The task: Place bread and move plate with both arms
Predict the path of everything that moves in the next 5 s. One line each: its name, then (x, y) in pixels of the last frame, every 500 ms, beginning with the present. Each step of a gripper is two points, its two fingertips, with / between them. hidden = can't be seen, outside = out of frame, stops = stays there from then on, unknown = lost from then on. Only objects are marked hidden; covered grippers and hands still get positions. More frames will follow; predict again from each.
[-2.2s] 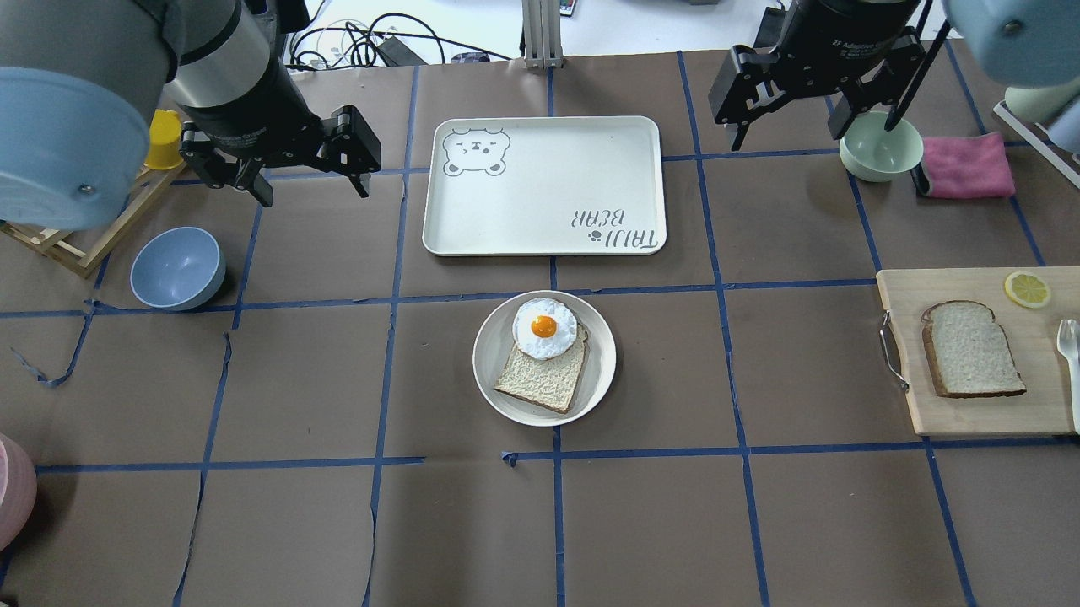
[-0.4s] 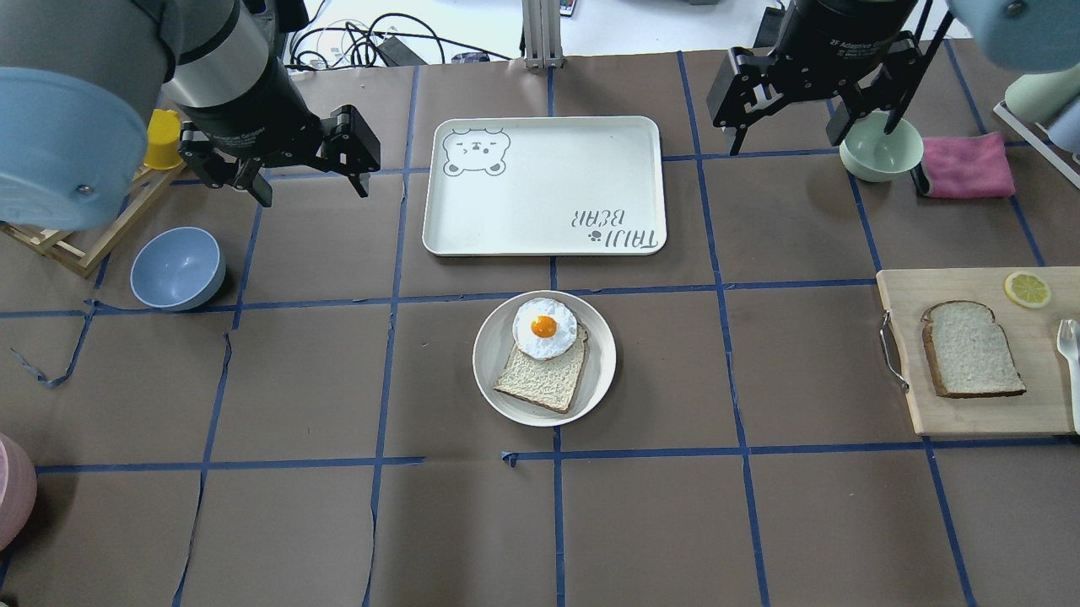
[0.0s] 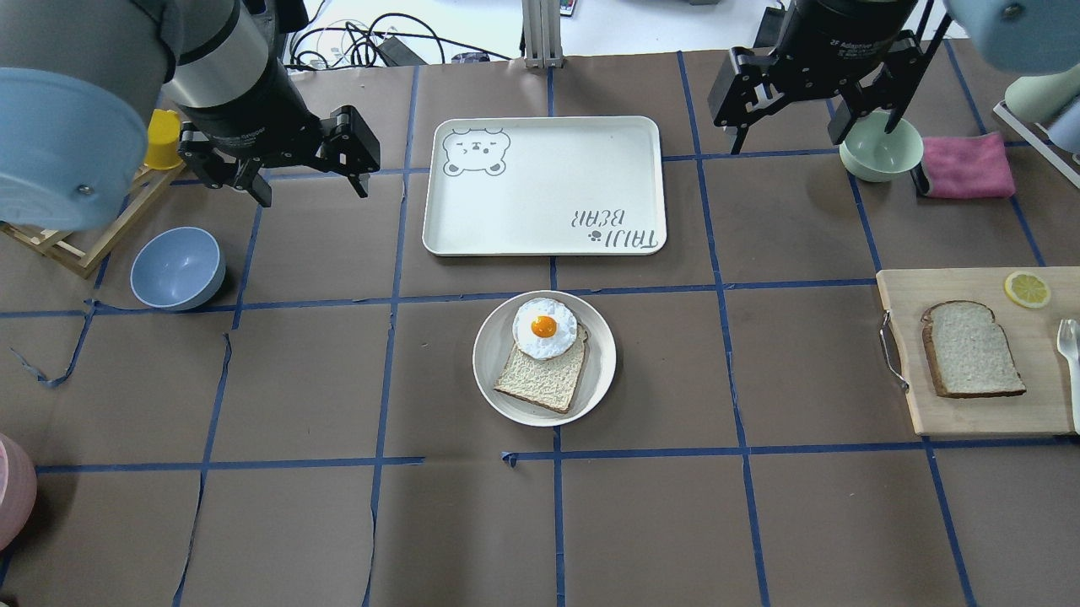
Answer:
robot's right gripper: (736, 146)/(829, 138) (736, 147)/(830, 138) (737, 148)/(831, 140) (757, 148)/(851, 141) (863, 200)/(954, 195) (912, 284)/(992, 285) (903, 325)/(976, 328) (910, 338)/(973, 340) (922, 349)/(971, 350) (932, 352)/(959, 352) (949, 349)/(955, 349)

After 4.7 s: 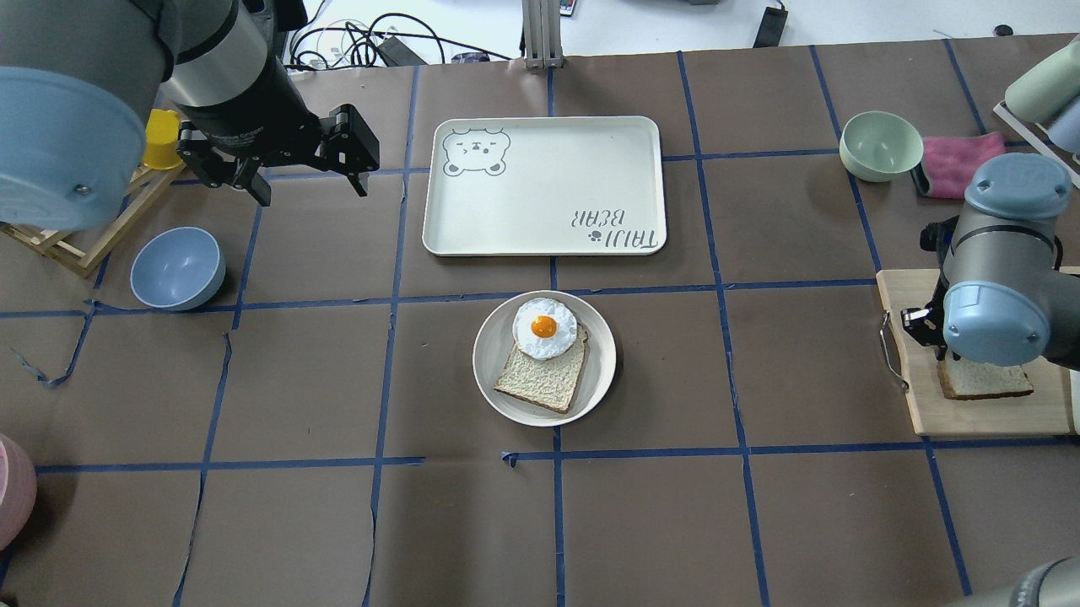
bread slice with dark crust: (980, 351) (986, 344) (989, 335) (939, 300) (795, 277) (680, 313) (565, 349) (556, 349) (547, 354) stops
robot's right gripper: (939, 352)/(953, 352) (953, 347)/(960, 347) (962, 332)/(969, 332) (926, 288)/(932, 288) (753, 263)/(758, 263) (578, 300)/(582, 302) (533, 325)/(537, 326) (530, 326)/(534, 327) (524, 328)/(528, 330) (518, 334)/(523, 336) (509, 302)/(540, 318)

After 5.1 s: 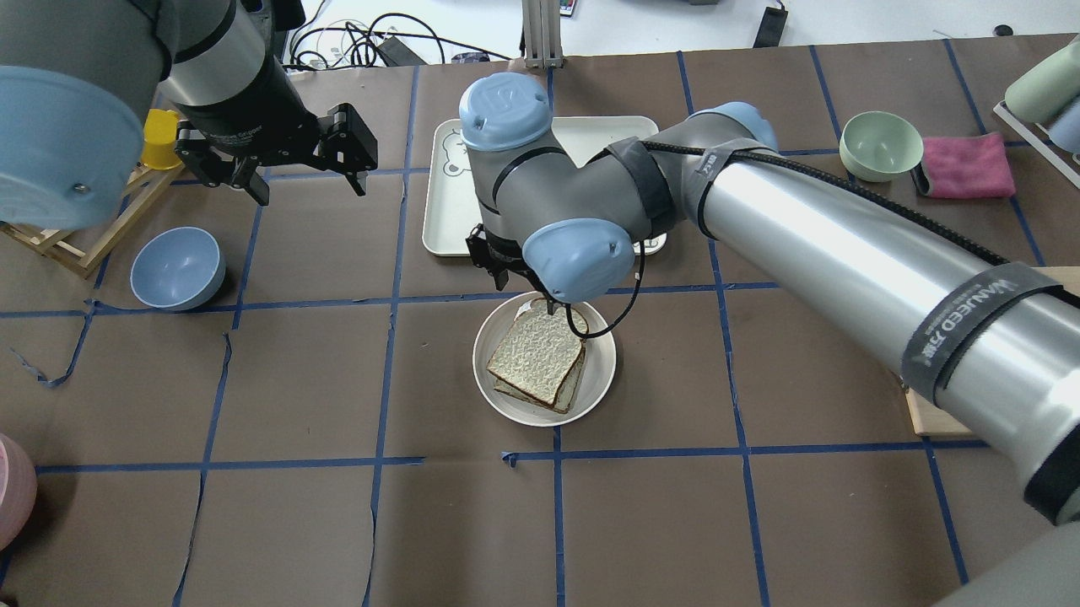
bread slice with dark crust: (538, 351) (538, 351) (538, 351) (538, 351) (538, 351) (538, 351) (538, 351) (537, 351) (535, 326) (532, 297) (529, 264)
round white plate: (543, 357) (543, 357) (543, 357) (543, 357) (543, 357) (543, 357) (543, 357) (543, 357) (541, 334) (539, 306) (536, 274)
pale bread slice: (543, 364) (543, 364) (543, 364) (543, 364) (543, 364) (543, 364) (543, 364) (543, 364) (541, 341) (538, 312) (534, 280)
robot's left gripper: (269, 198)/(358, 188) (275, 198)/(363, 188) (316, 252)/(395, 242) (362, 327)/(431, 322) (404, 344)/(464, 338) (417, 351)/(474, 344) (429, 356)/(480, 350) (446, 359)/(474, 357) (460, 357)/(462, 357) (466, 342)/(467, 342) (460, 281)/(462, 281)
robot's right gripper: (512, 288)/(549, 306) (615, 191)/(680, 199) (715, 167)/(799, 157) (743, 184)/(833, 165) (750, 185)/(840, 167) (752, 183)/(843, 169) (751, 175)/(848, 174) stops

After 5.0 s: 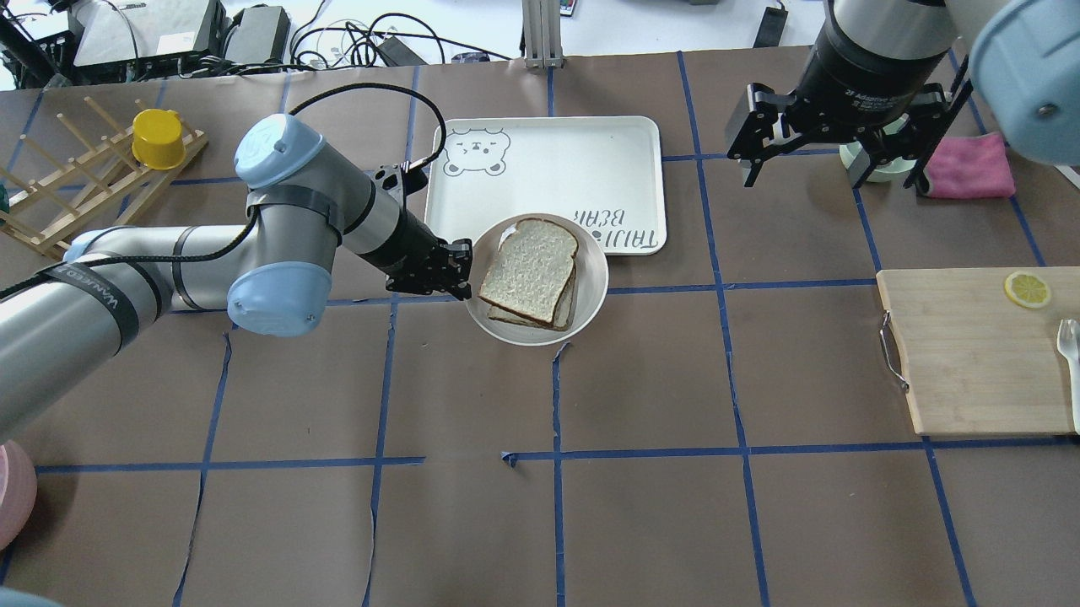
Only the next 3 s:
bread slice with dark crust: (530, 270) (524, 199) (522, 166) (525, 182) stops
round white plate: (537, 280) (529, 206) (528, 172) (531, 188) stops
pale bread slice: (535, 287) (527, 213) (525, 176) (528, 192) stops
robot's left gripper: (461, 289)/(463, 288) (457, 218)/(459, 217) (460, 183)/(461, 182) (463, 197)/(466, 196) (430, 188)/(466, 173) (364, 184)/(431, 164) (295, 217)/(378, 205)

